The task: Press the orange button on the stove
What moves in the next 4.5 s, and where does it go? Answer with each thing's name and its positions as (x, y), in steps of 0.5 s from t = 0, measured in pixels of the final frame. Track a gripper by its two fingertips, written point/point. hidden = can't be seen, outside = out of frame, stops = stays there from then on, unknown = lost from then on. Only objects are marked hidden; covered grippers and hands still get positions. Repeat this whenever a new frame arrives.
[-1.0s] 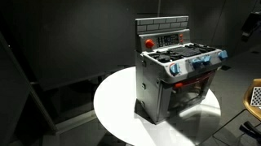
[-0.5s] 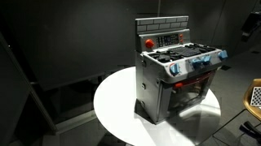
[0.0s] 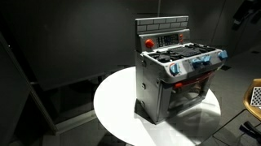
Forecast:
black robot gripper: (234, 29)/(252, 24) (221, 19)/(239, 15) (210, 23)/(226, 19) (200, 31)/(215, 28) (191, 35)/(206, 32) (187, 37)/(201, 33) (184, 38)/(197, 34) (183, 38)/(197, 34) (183, 37)/(197, 33) (193, 34)/(208, 33)

